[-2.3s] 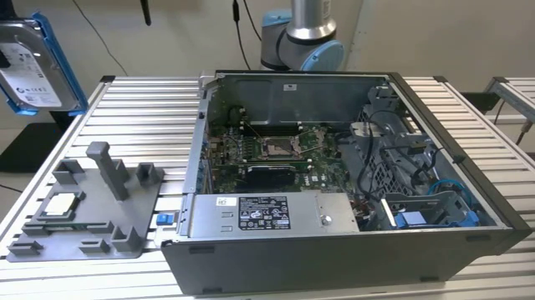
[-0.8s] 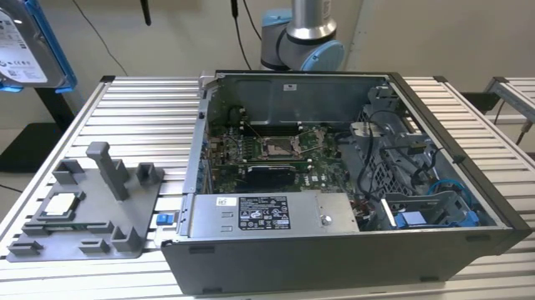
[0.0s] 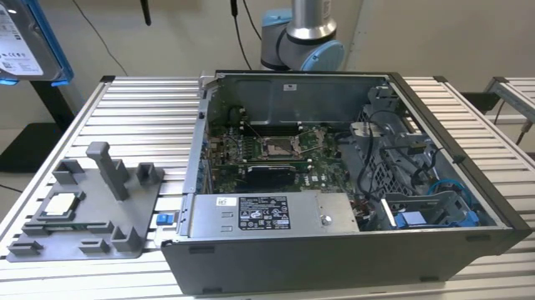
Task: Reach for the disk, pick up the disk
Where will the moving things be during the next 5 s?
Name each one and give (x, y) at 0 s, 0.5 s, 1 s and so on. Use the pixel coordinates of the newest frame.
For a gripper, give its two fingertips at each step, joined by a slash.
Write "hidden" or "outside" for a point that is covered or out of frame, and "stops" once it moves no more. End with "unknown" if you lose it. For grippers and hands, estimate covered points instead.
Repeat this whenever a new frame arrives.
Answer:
hard disk in blue caddy: (8, 31) (8, 31) (10, 31) (15, 30) (20, 30) (25, 30) (31, 30) (37, 30) (43, 30) (48, 30) (54, 30)
gripper: outside outside outside outside outside (2, 24)/(2, 24) (8, 24)/(8, 24) (14, 24)/(14, 24) (19, 24)/(19, 24) (25, 24)/(25, 24) (31, 24)/(31, 24)

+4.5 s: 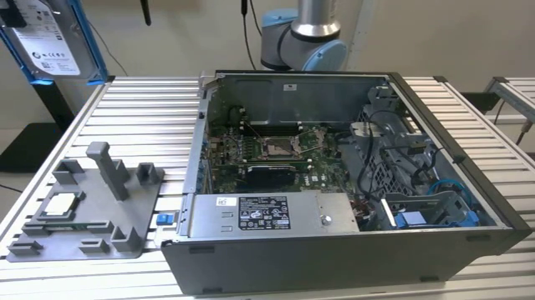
hard disk in blue caddy: (48, 30) (54, 30) (59, 30) (65, 30) (70, 30) (76, 30) (82, 30) (87, 30) (93, 30) (98, 30) (103, 30)
gripper: (25, 24)/(25, 24) (31, 24)/(31, 24) (37, 24)/(37, 24) (42, 24)/(42, 24) (48, 25)/(48, 25) (54, 25)/(54, 25) (59, 25)/(59, 25) (65, 25)/(65, 25) (71, 25)/(71, 25) (76, 25)/(76, 25) (82, 25)/(82, 25)

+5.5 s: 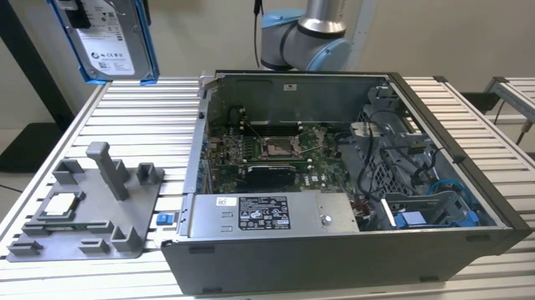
hard disk in blue caddy: (110, 30) (116, 30) (122, 30) (129, 30) (136, 30) (145, 30) (153, 30) (161, 30) (170, 30) (178, 30) (186, 30)
gripper: (88, 25)/(88, 25) (94, 25)/(94, 25) (101, 25)/(101, 25) (109, 25)/(109, 25) (117, 25)/(117, 25) (125, 25)/(125, 25) (133, 26)/(133, 26) (142, 26)/(142, 26) (150, 26)/(150, 26) (158, 26)/(158, 26) (166, 26)/(166, 26)

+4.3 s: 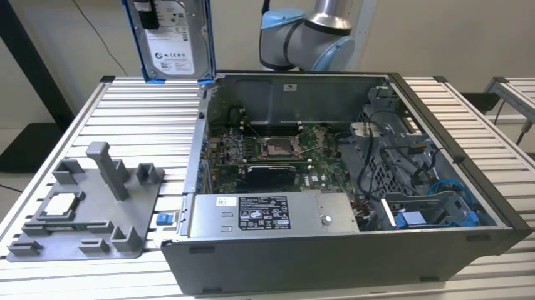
hard disk in blue caddy: (175, 30) (183, 30) (191, 30) (199, 30) (207, 30) (214, 30) (222, 30) (230, 30) (238, 30) (245, 30) (253, 30)
gripper: (155, 26)/(155, 26) (162, 26)/(162, 26) (173, 26)/(173, 26) (181, 26)/(181, 26) (188, 26)/(188, 26) (196, 26)/(196, 26) (204, 27)/(204, 27) (212, 27)/(212, 27) (220, 27)/(220, 27) (228, 27)/(228, 27) (235, 27)/(235, 27)

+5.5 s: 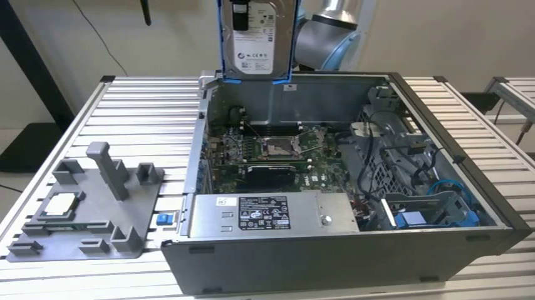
hard disk in blue caddy: (260, 30) (266, 30) (274, 30) (283, 30) (296, 30) (311, 30) (325, 30) (339, 30) (353, 30) (368, 30) (384, 30)
gripper: (242, 27)/(242, 27) (249, 27)/(249, 27) (257, 28)/(257, 28) (266, 28)/(266, 28) (278, 28)/(278, 28) (293, 28)/(293, 28) (306, 28)/(306, 28) (321, 29)/(321, 29) (336, 29)/(336, 29) (350, 29)/(350, 29) (367, 29)/(367, 29)

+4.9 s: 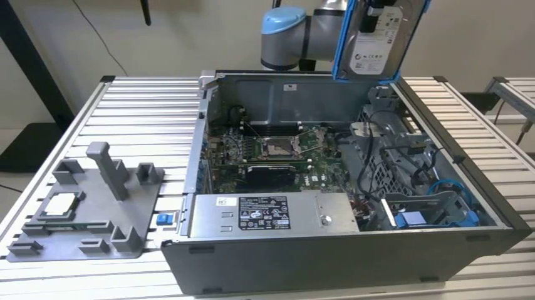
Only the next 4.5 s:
hard disk in blue caddy: (381, 30) (394, 30) (403, 30) (406, 31) (409, 31) (412, 32) (415, 32) (421, 37) (425, 44) (430, 51)
gripper: (364, 29)/(364, 29) (377, 30)/(377, 30) (390, 30)/(390, 30) (398, 30)/(398, 30) (398, 30)/(398, 30) (398, 30)/(398, 30) (399, 31)/(399, 31) (403, 35)/(403, 35) (408, 40)/(408, 40) (413, 47)/(413, 47)

